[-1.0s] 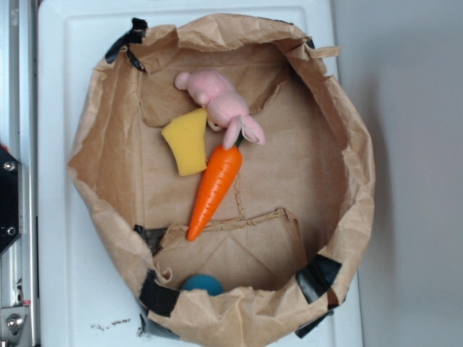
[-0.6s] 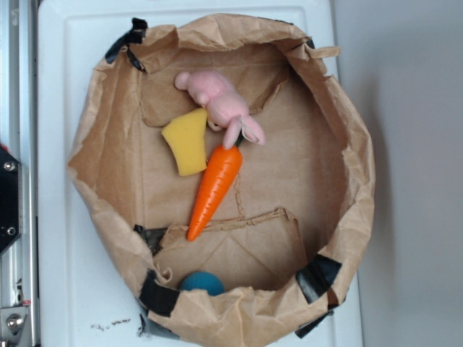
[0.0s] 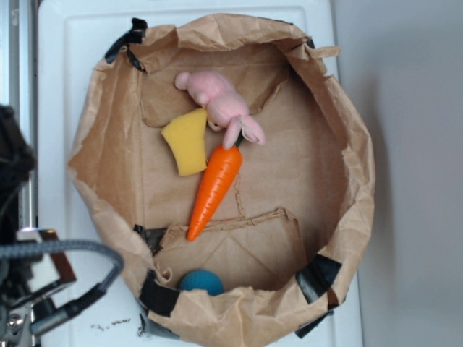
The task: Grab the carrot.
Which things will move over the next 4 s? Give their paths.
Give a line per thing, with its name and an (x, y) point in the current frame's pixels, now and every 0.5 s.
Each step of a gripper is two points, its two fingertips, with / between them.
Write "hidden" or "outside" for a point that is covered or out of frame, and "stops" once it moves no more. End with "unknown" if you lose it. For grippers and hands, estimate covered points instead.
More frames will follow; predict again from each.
orange toy carrot: (216, 186) (216, 186) (216, 186) (216, 186) (216, 186) hidden (216, 186) (233, 179) (213, 195)
pink plush bunny: (220, 103) (220, 103) (220, 103) (220, 103) (220, 103) (220, 103) (220, 103) (228, 88) (221, 91)
yellow sponge: (187, 140) (187, 140) (187, 140) (187, 140) (187, 140) (187, 140) (187, 140) (204, 130) (198, 124)
black robot gripper: (18, 163)/(18, 242) (34, 165)/(36, 242) (112, 177)/(124, 241) (165, 178)/(180, 237) (177, 172)/(195, 235) (207, 170)/(229, 237) (195, 165)/(224, 216) (216, 160)/(247, 200) (203, 179)/(230, 206)

